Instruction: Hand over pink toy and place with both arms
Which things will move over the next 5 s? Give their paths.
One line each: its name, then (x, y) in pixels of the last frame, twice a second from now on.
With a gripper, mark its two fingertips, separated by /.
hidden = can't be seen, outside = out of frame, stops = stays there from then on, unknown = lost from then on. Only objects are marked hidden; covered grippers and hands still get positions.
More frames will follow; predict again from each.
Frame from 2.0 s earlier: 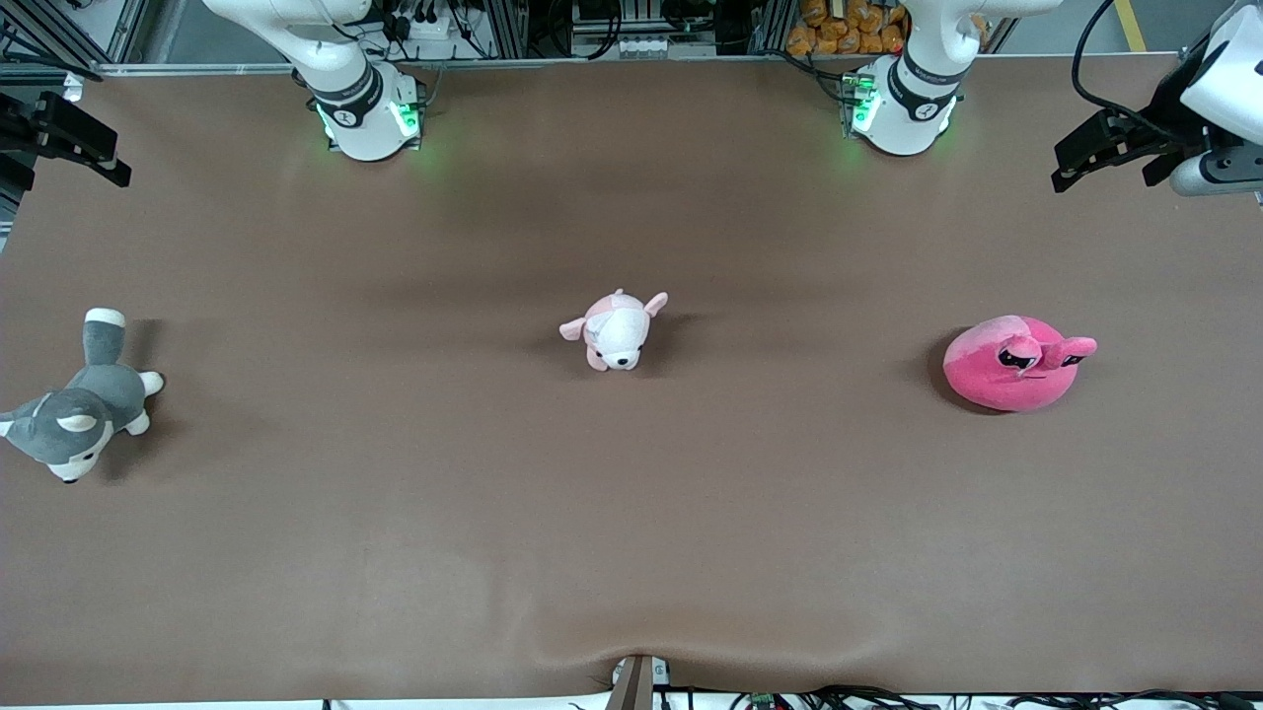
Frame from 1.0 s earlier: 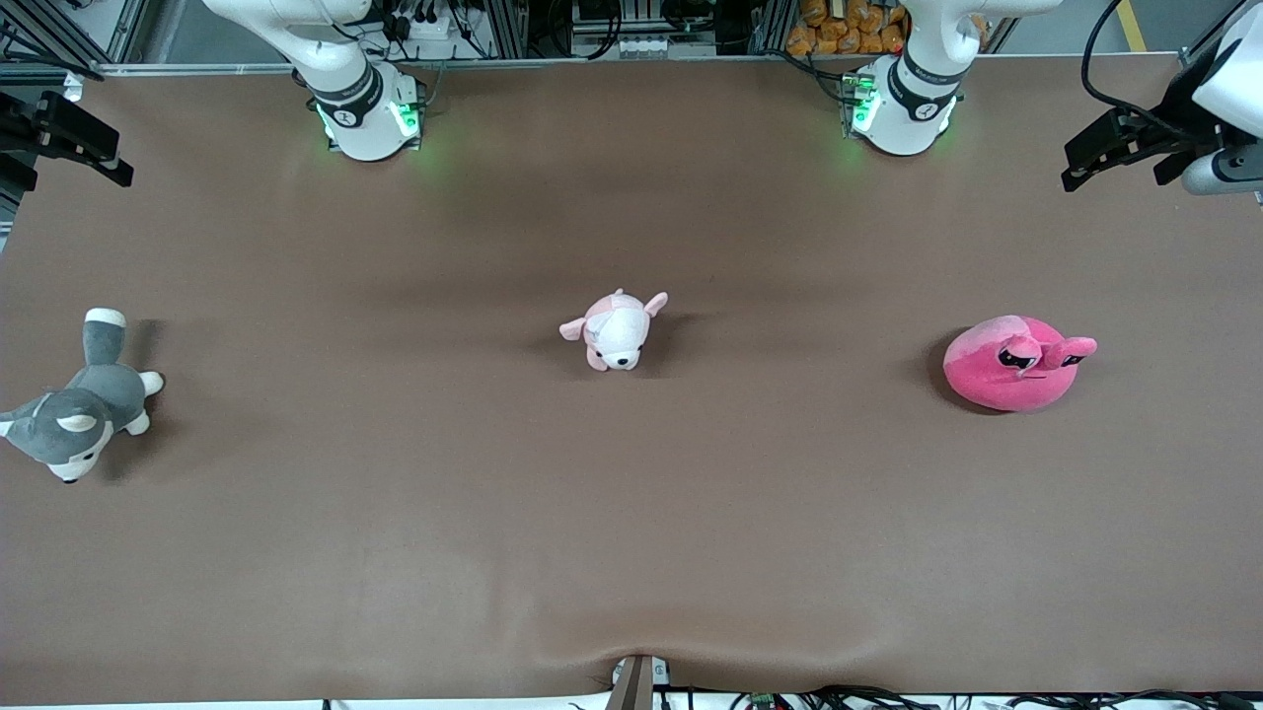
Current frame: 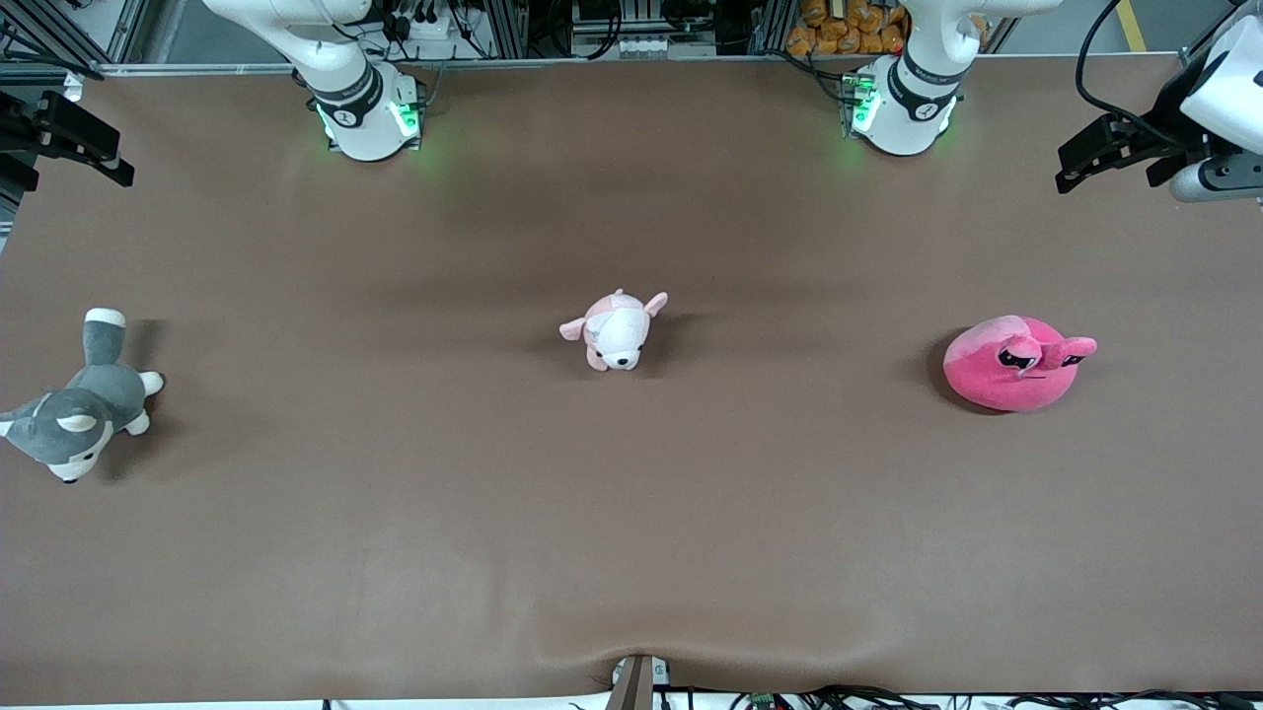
robot's left gripper: (1065, 189)/(1150, 181) (1063, 190)/(1148, 182) (1068, 204)/(1150, 193) (1070, 231)/(1147, 218) (1080, 255)/(1151, 238) (1099, 289)/(1166, 265) (1158, 317)/(1224, 287) (1159, 320)/(1210, 275) (1167, 325)/(1193, 265) (1160, 332)/(1168, 265) (1153, 350)/(1149, 282)

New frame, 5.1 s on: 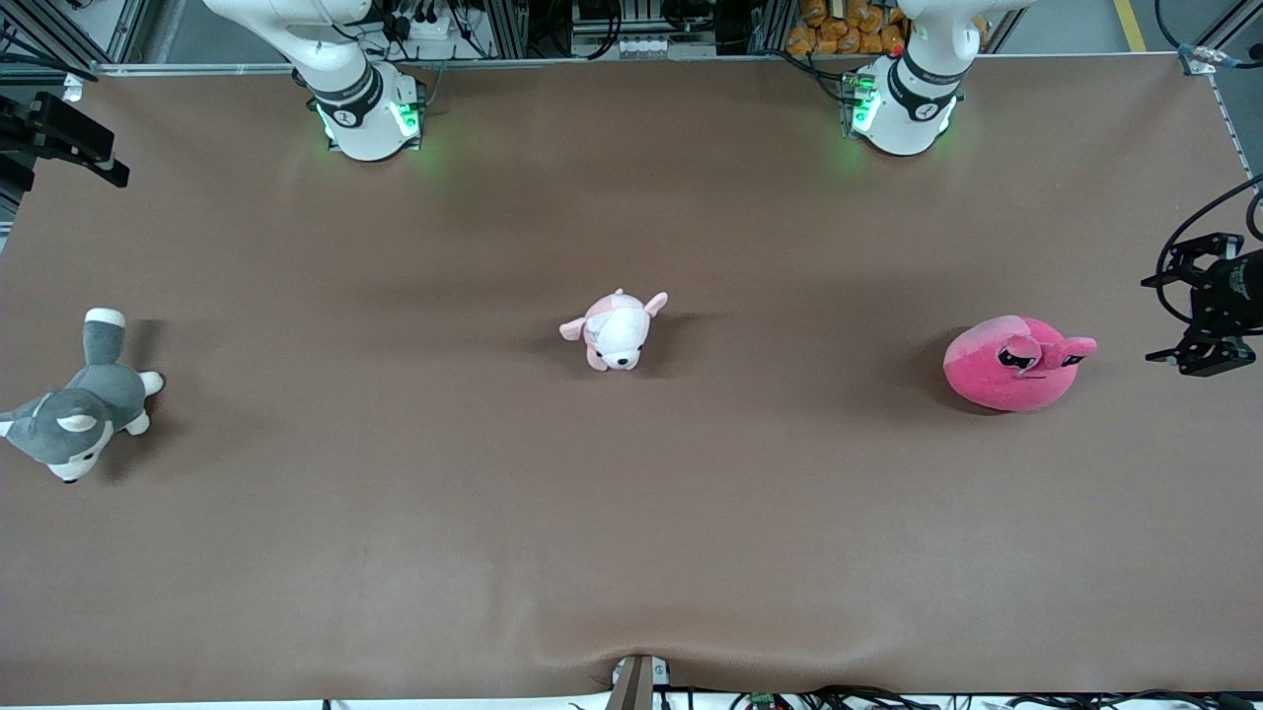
bright pink round plush toy: (1014, 363) (1014, 363) (1014, 363) (1014, 363) (1014, 363) (1014, 363) (1014, 364) (1008, 372) (973, 390) (857, 390) (759, 358)
robot's left gripper: (1157, 350)/(1152, 282) (1156, 360)/(1147, 294) (1122, 371)/(1111, 309) (1098, 377)/(1084, 318) (1082, 375)/(1068, 319) (1082, 367)/(1071, 326) (1072, 353)/(1070, 345) (1074, 359)/(1072, 353) (1039, 369)/(1036, 362) (883, 344)/(880, 336) (760, 325)/(757, 317)
robot's right gripper: (34, 182)/(123, 179) (34, 183)/(123, 179) (34, 184)/(123, 180) (34, 184)/(123, 180) (34, 184)/(123, 180) (34, 184)/(123, 180) (29, 186)/(117, 183) (50, 214)/(133, 212) (76, 263)/(148, 266) (177, 238)/(228, 266) (307, 192)/(347, 249)

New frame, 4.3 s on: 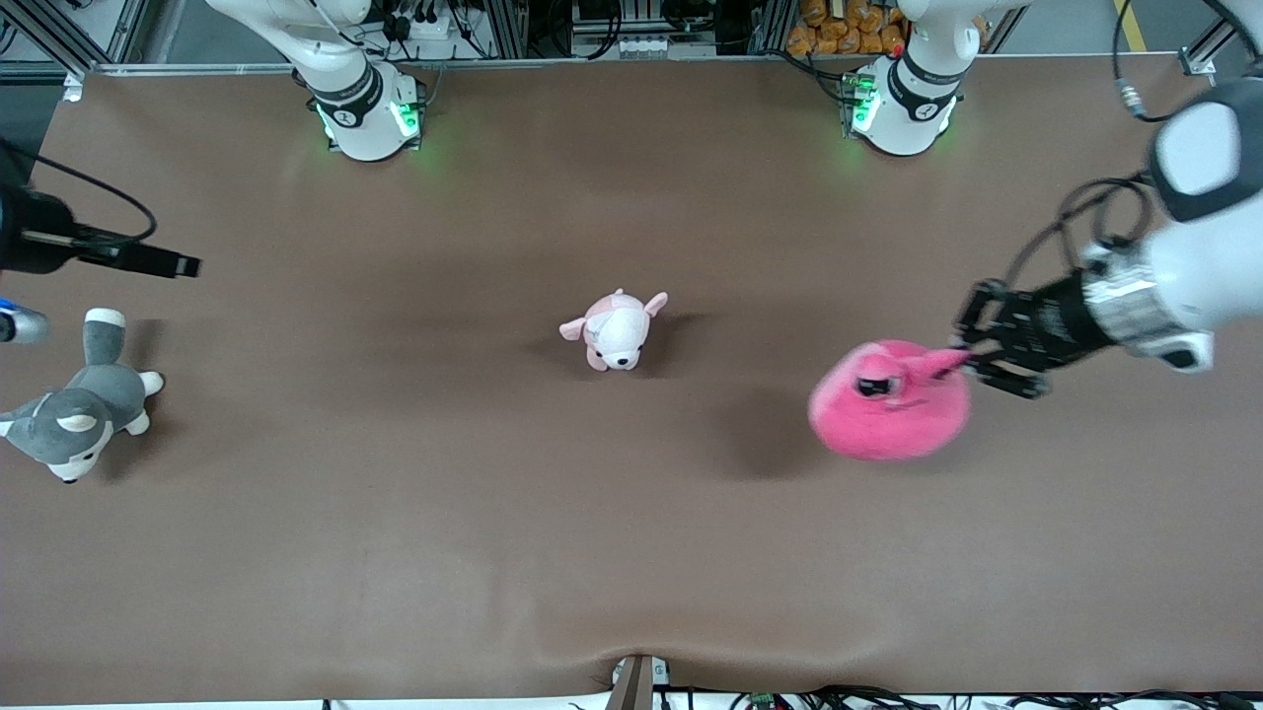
bright pink round plush toy: (890, 400) (792, 369) (694, 338) (612, 308) (611, 312) (586, 314) (458, 344) (351, 366) (309, 364) (287, 367) (281, 370)
robot's left gripper: (942, 359)/(939, 351) (804, 333)/(801, 325) (683, 290)/(680, 282) (636, 267)/(632, 259) (623, 268)/(621, 260) (624, 275)/(616, 251) (684, 324)/(654, 251) (797, 353)/(781, 281) (896, 351)/(928, 291) (970, 338)/(1029, 297) (1044, 299)/(1125, 277)
robot's right gripper: (135, 249)/(196, 267) (244, 213)/(288, 257) (418, 195)/(445, 264) (515, 240)/(519, 315) (564, 264)/(564, 301) (538, 290)/(538, 301) (408, 314)/(407, 323) (285, 354)/(284, 362) (246, 361)/(247, 368) (244, 343)/(250, 370) (146, 311)/(161, 378)

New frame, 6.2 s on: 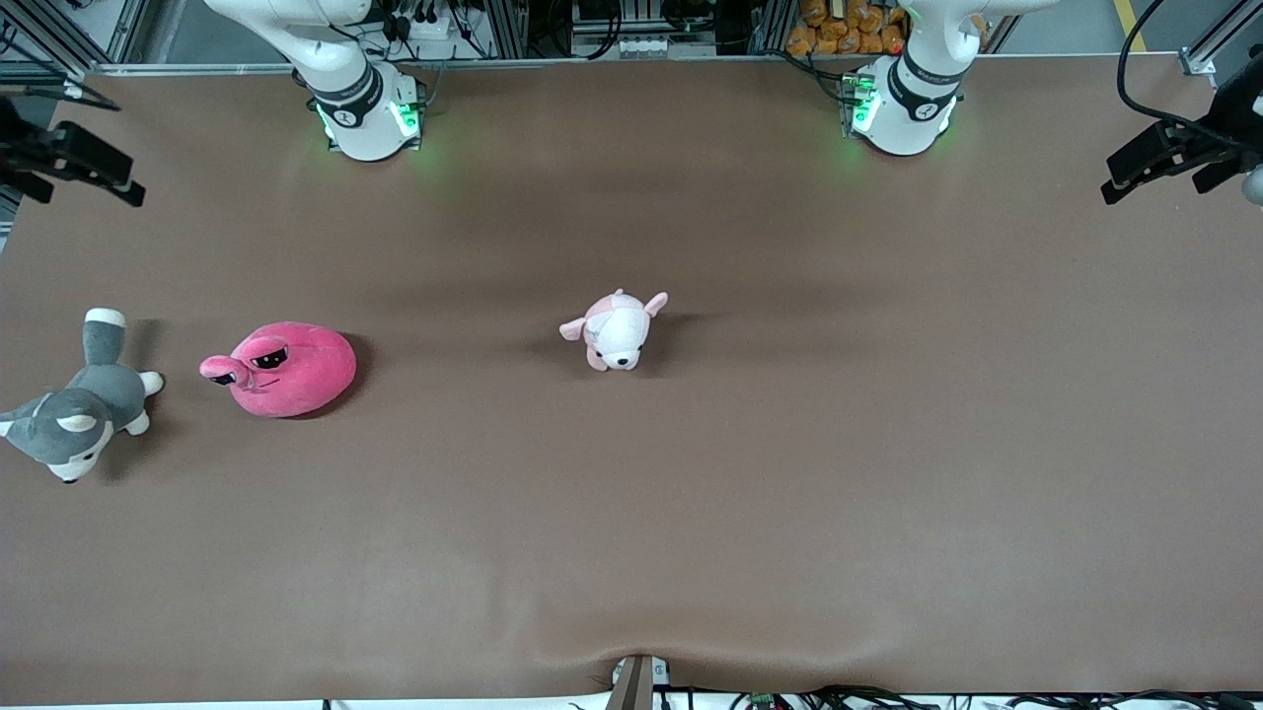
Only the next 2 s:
robot's left gripper: (1112, 200)/(1198, 187) (1092, 217)/(1175, 207) stops

